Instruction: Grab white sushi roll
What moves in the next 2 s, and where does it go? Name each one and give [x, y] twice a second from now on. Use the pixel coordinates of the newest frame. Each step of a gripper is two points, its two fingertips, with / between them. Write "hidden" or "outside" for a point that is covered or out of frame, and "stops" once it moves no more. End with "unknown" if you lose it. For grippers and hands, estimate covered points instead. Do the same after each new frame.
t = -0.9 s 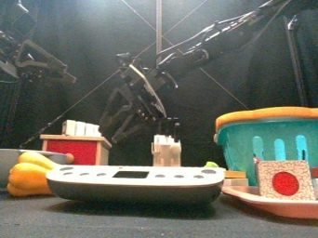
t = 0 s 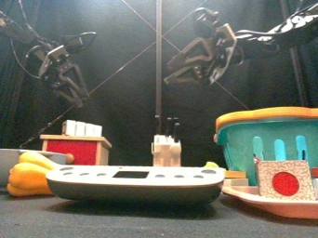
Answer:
robot's left gripper: [82, 100]/[88, 93] [80, 118]/[87, 115] [78, 129]/[86, 128] [80, 132]/[87, 130] [81, 128]/[87, 126]
robot's right gripper: [172, 58]/[168, 76] [214, 32]/[202, 54] [212, 36]/[201, 57] [213, 38]/[202, 58] [213, 39]/[202, 59]

